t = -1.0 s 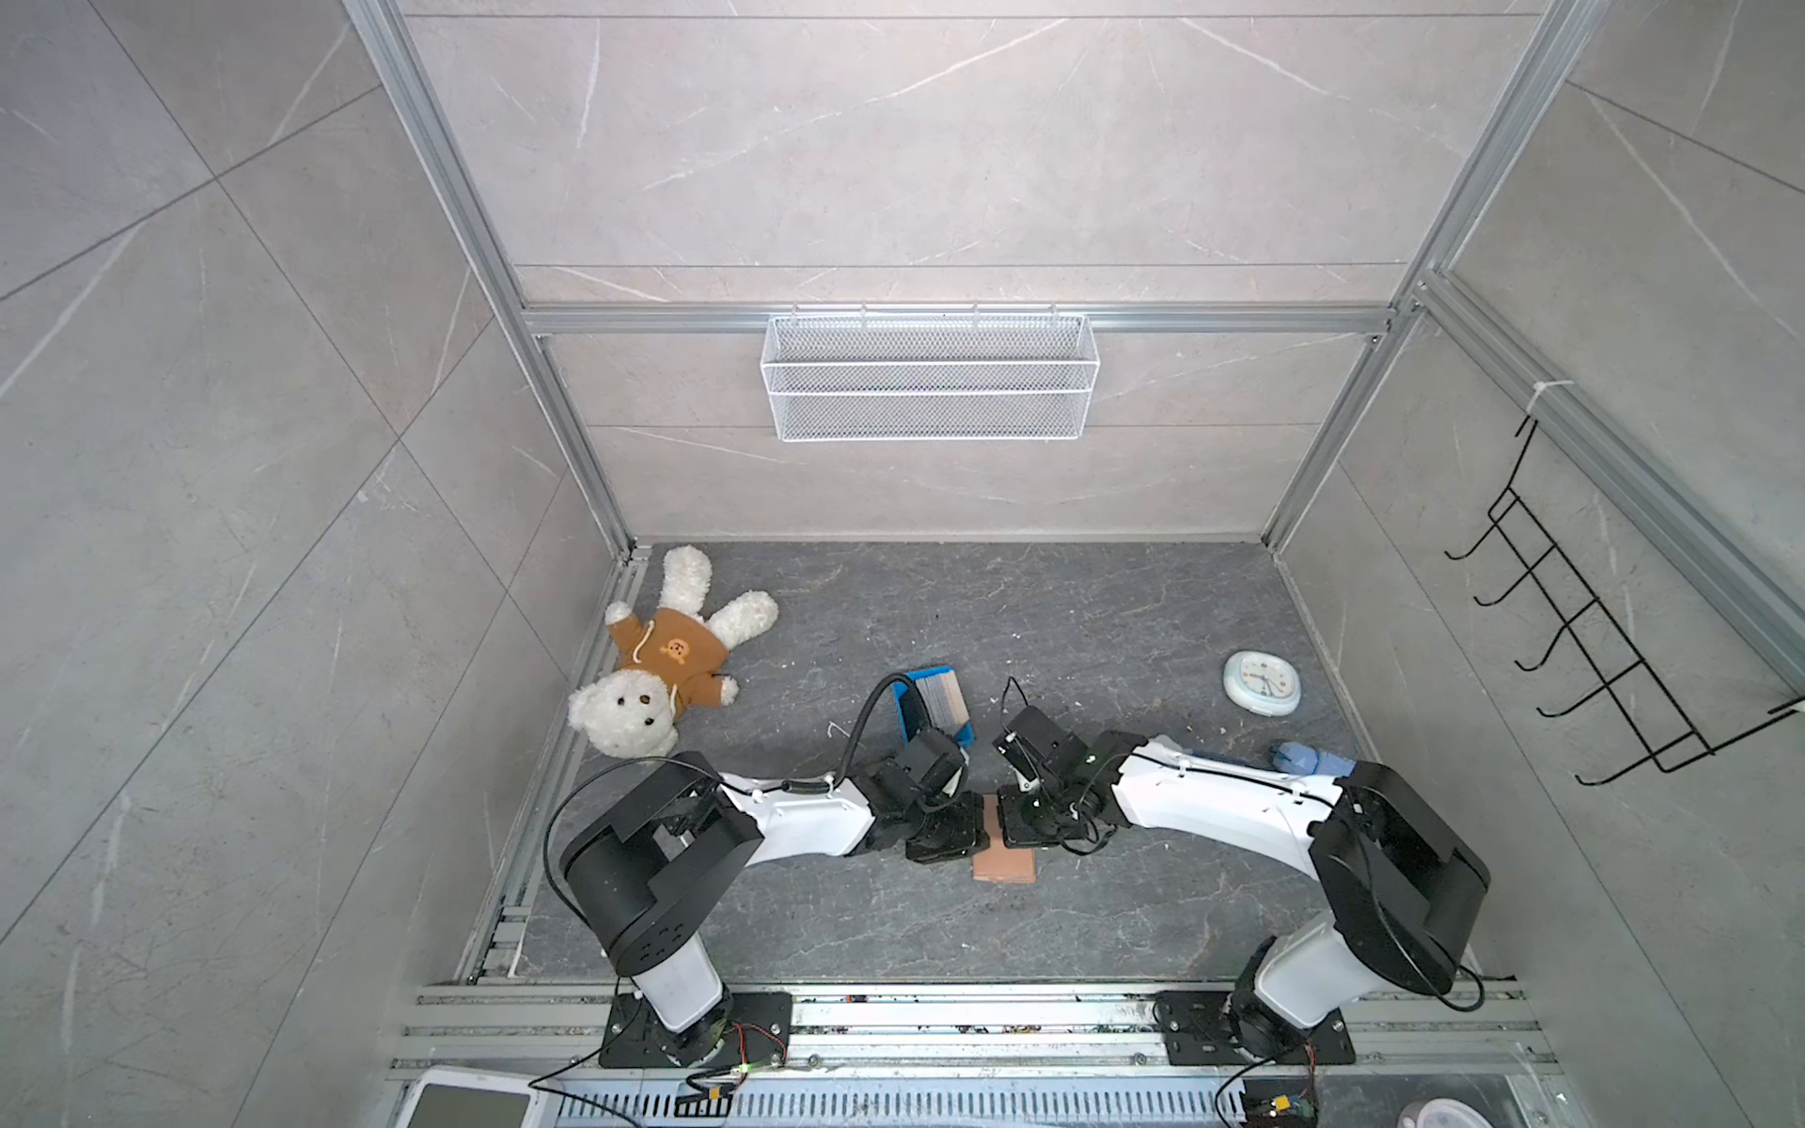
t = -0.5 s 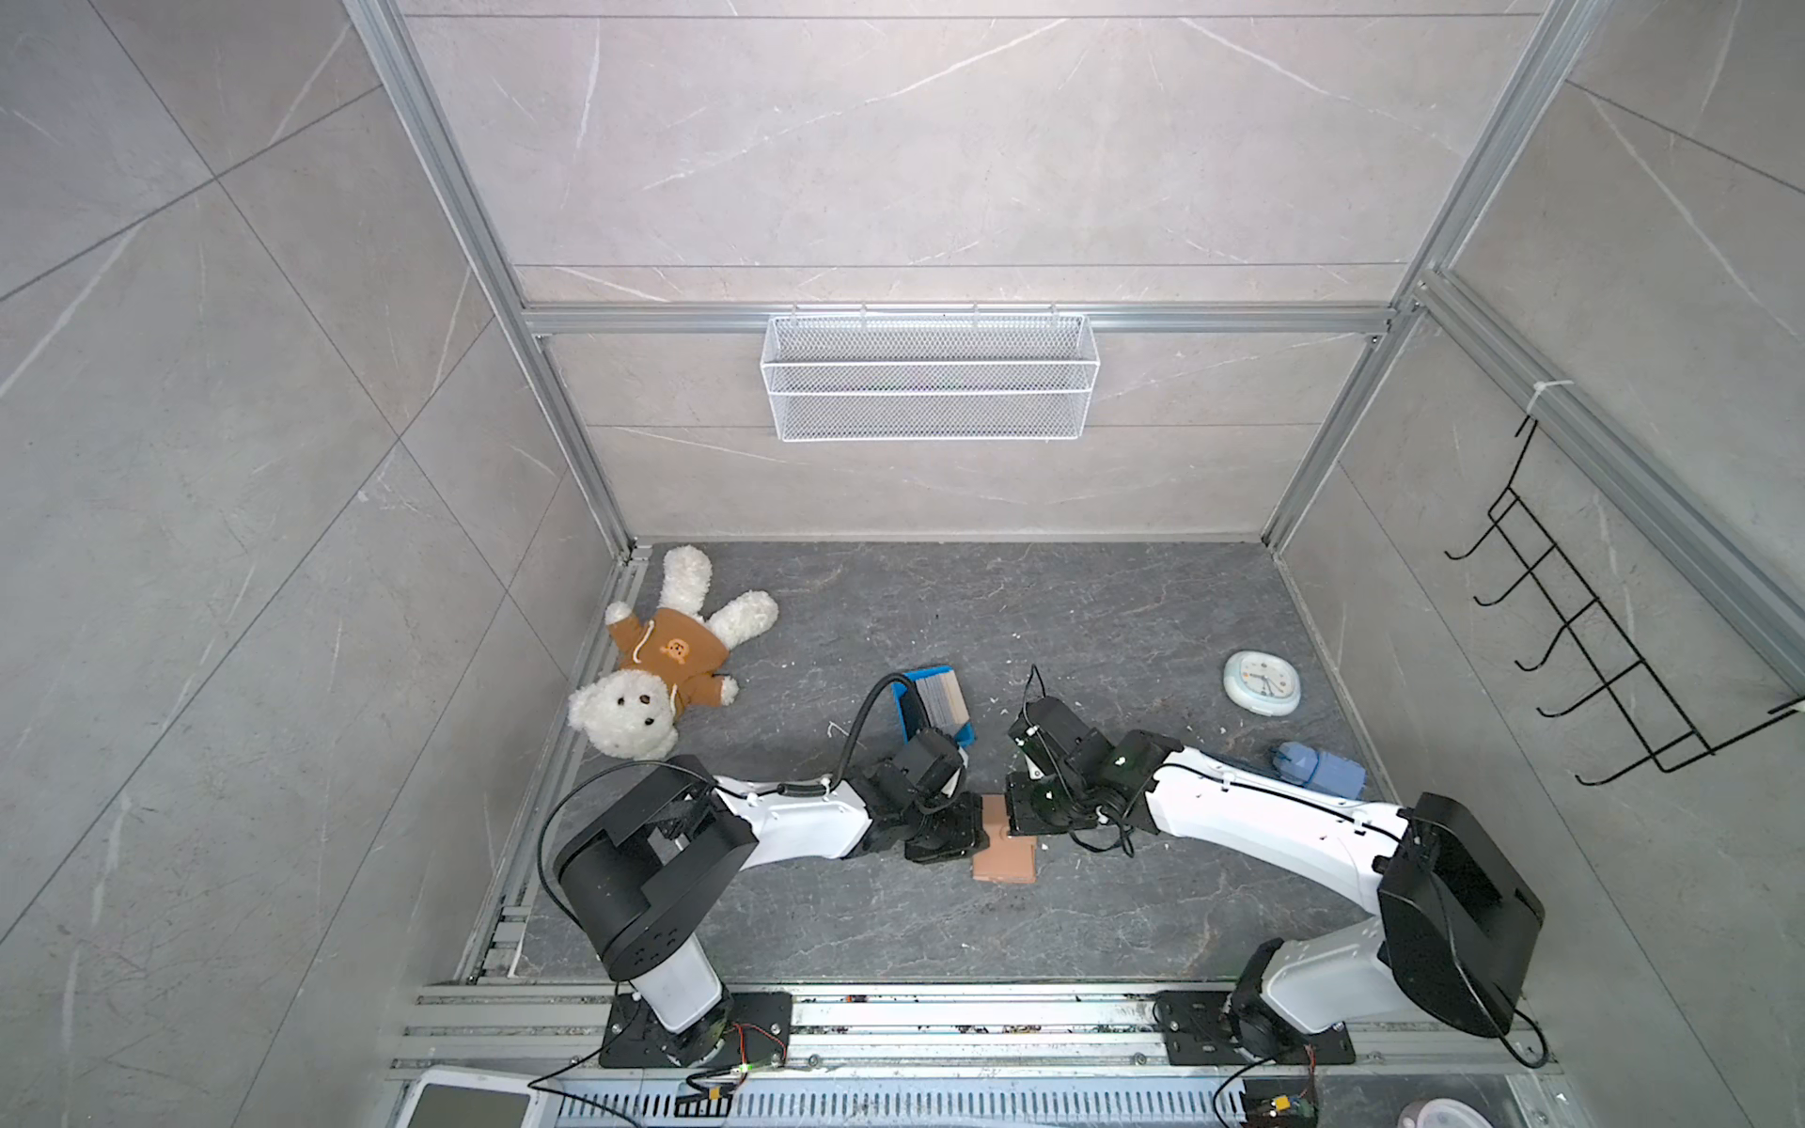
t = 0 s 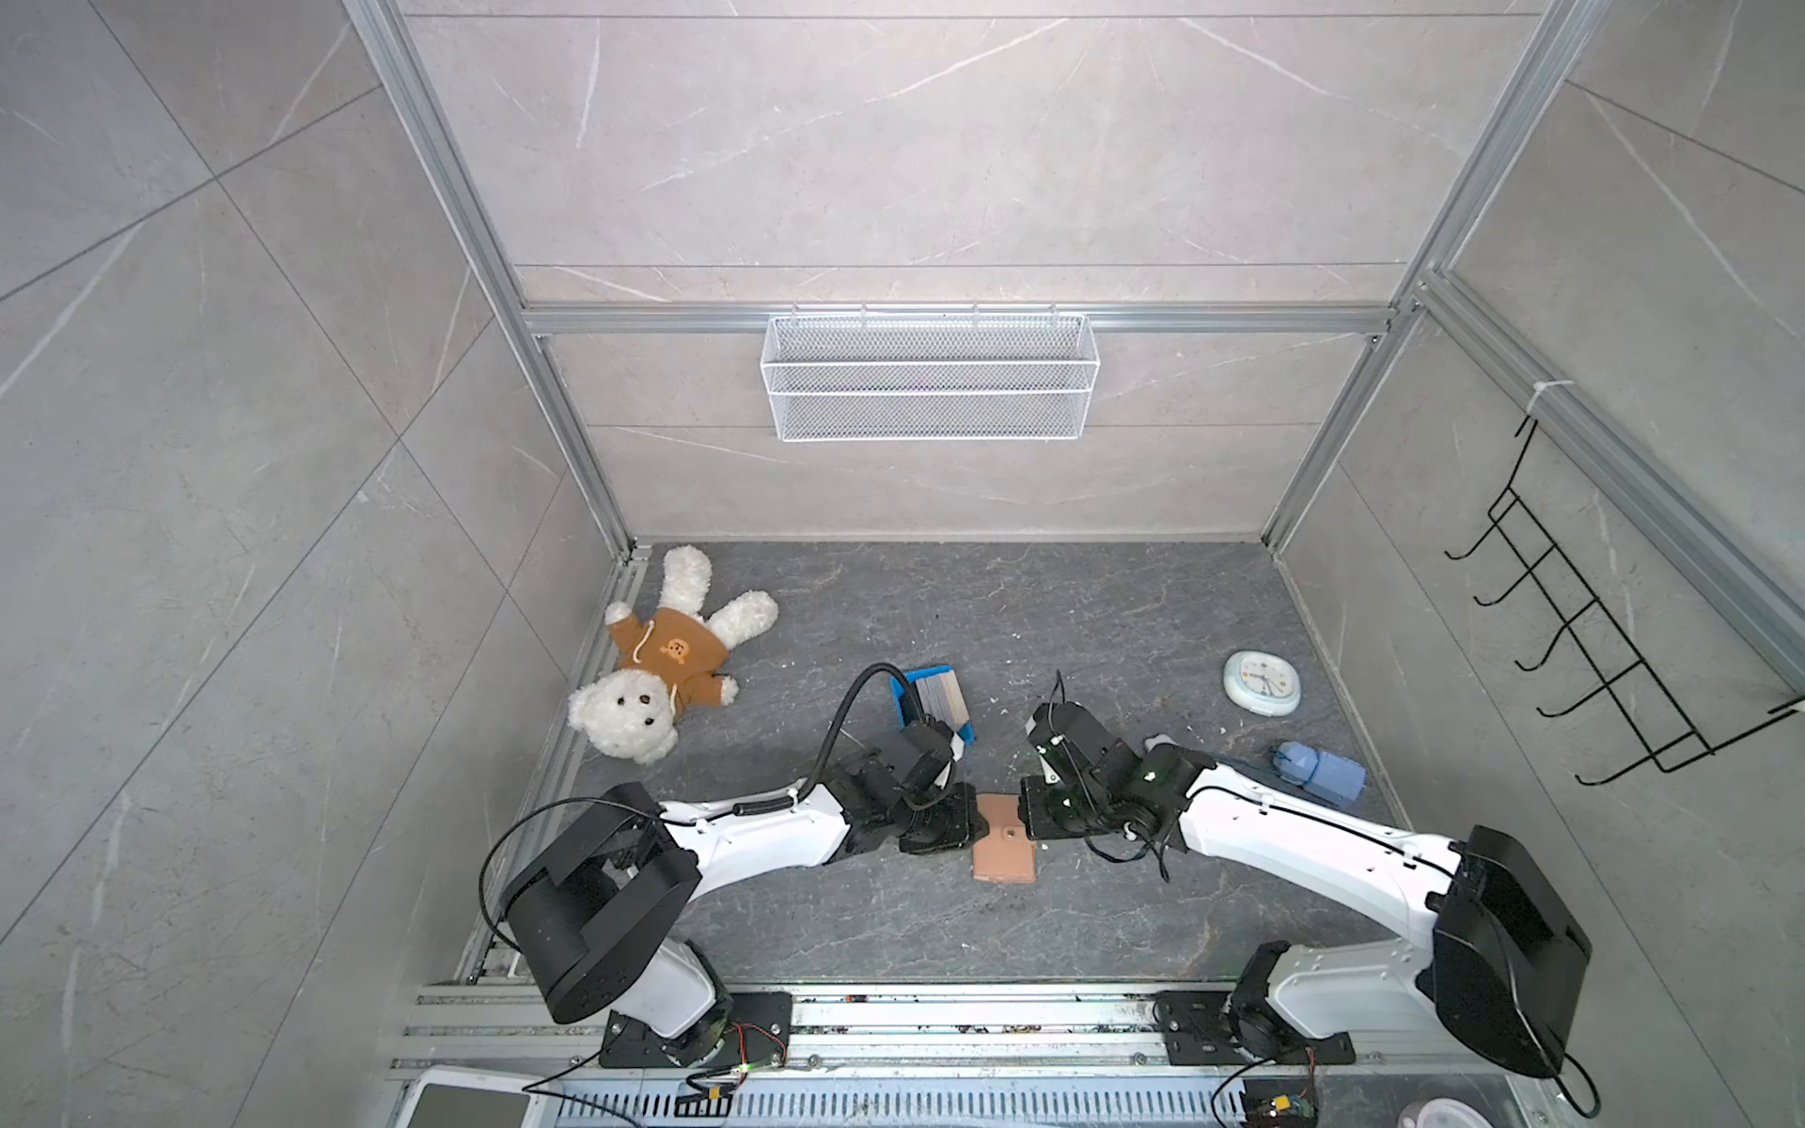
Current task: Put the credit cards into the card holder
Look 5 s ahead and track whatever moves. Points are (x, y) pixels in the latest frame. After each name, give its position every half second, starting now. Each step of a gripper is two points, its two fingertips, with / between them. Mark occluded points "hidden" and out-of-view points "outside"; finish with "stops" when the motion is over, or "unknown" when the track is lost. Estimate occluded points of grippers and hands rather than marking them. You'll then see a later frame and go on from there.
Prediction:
left gripper: (987, 832)/(990, 821) (935, 780)/(940, 763) (877, 758)/(870, 741) (816, 748)/(807, 727) (784, 740)/(776, 720) (768, 733)/(759, 716) (757, 727)/(748, 713) stops
right gripper: (1024, 821)/(1021, 807) (1039, 796)/(1033, 779) (1075, 778)/(1072, 761) (1090, 757)/(1094, 740) (1111, 740)/(1118, 723) (1137, 725)/(1145, 708) (1155, 712)/(1164, 695) (1152, 707)/(1159, 690) (1149, 701)/(1155, 684) (1141, 700)/(1146, 683) (1137, 702)/(1139, 685)

